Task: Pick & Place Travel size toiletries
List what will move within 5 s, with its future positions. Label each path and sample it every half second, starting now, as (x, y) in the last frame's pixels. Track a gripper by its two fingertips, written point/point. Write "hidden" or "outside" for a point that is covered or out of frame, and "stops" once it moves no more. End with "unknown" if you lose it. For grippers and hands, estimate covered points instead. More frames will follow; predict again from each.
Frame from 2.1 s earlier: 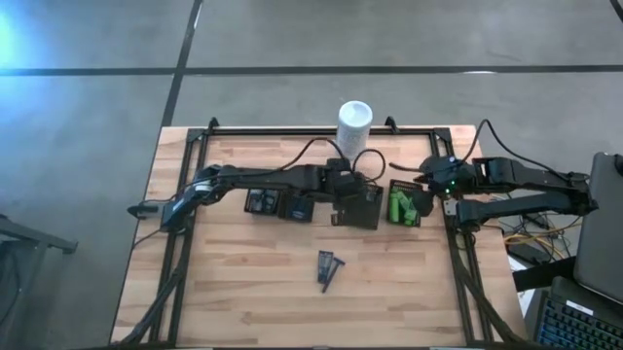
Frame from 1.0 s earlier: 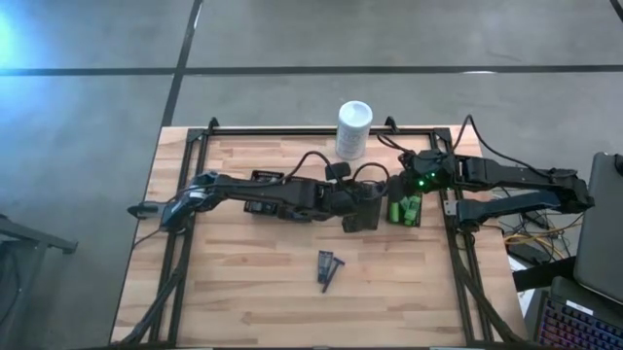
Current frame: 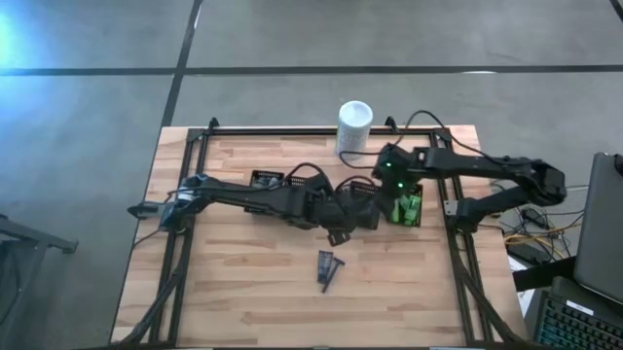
robot's left gripper: (336, 194)/(344, 211) (330, 195)/(338, 212) (318, 204)/(324, 221) (306, 229)/(308, 247) (309, 264)/(322, 274) (316, 265)/(329, 272) (310, 265)/(323, 274) (303, 260)/(313, 273) (275, 247)/(285, 261) (267, 239)/(275, 253) (267, 237)/(273, 253)
robot's right gripper: (374, 203)/(374, 203) (365, 199)/(365, 198) (363, 192)/(368, 181) (372, 242)/(371, 226) (388, 255)/(390, 240) (390, 257)/(393, 240) (392, 254)/(396, 236) (377, 268)/(375, 249) (354, 276)/(348, 262) (336, 279)/(329, 269) (340, 274)/(337, 269)

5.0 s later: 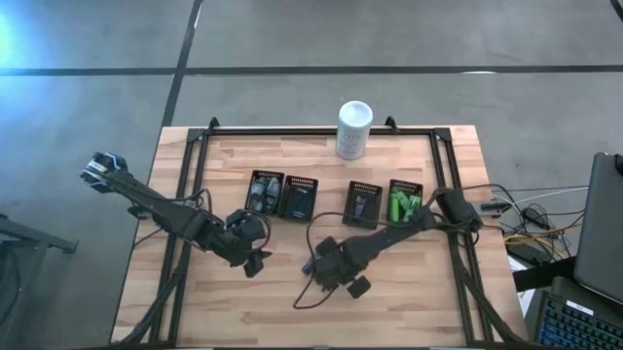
dark blue razor: hidden hidden hidden (315, 245) (314, 244) (313, 244) (313, 245) (295, 229) (292, 209) (297, 200) (299, 200)
robot's left gripper: (267, 237)/(273, 253) (273, 240)/(273, 259) (301, 239)/(298, 257) (310, 234)/(308, 248) (312, 234)/(311, 243) (314, 236)/(313, 244) (313, 240)/(313, 243) (305, 231)/(305, 233) (285, 205)/(287, 207) (294, 196)/(298, 198) (299, 209)/(308, 220)
robot's right gripper: (340, 274)/(337, 269) (332, 253)/(331, 252) (329, 245)/(328, 244) (327, 249)/(326, 248) (325, 249)/(325, 248) (325, 249)/(325, 247) (325, 248)/(325, 247) (321, 245)/(322, 234) (350, 187)/(366, 173) (355, 191)/(371, 174) (361, 214)/(374, 193)

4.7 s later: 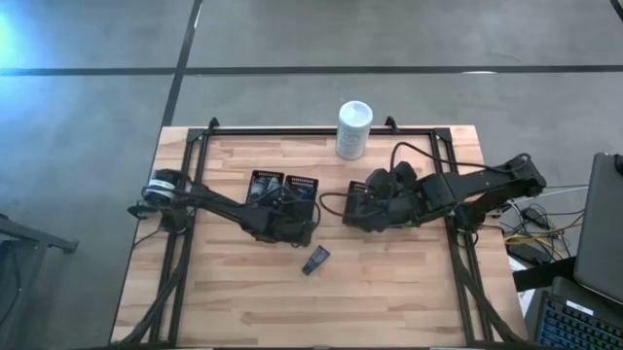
dark toiletry tube: (315, 260) (315, 260) (315, 260) (315, 260) (315, 259) (316, 253) (317, 249) (321, 246) (336, 232) (363, 205) (362, 202)
robot's left gripper: (297, 198)/(303, 202) (303, 243)/(306, 259) (309, 261)/(317, 280) (310, 259)/(317, 274) (311, 253)/(314, 260) (309, 247)/(311, 256) (312, 247)/(314, 255) (314, 243)/(316, 252) (308, 235)/(316, 258) (299, 232)/(307, 254) (295, 235)/(303, 257)
robot's right gripper: (357, 196)/(374, 178) (366, 226)/(374, 203) (370, 231)/(377, 211) (368, 232)/(376, 214) (354, 265)/(360, 253) (332, 251)/(339, 246) (325, 246)/(331, 244) (327, 244)/(327, 244) (345, 228)/(345, 228) (374, 200)/(374, 200) (362, 210)/(366, 204)

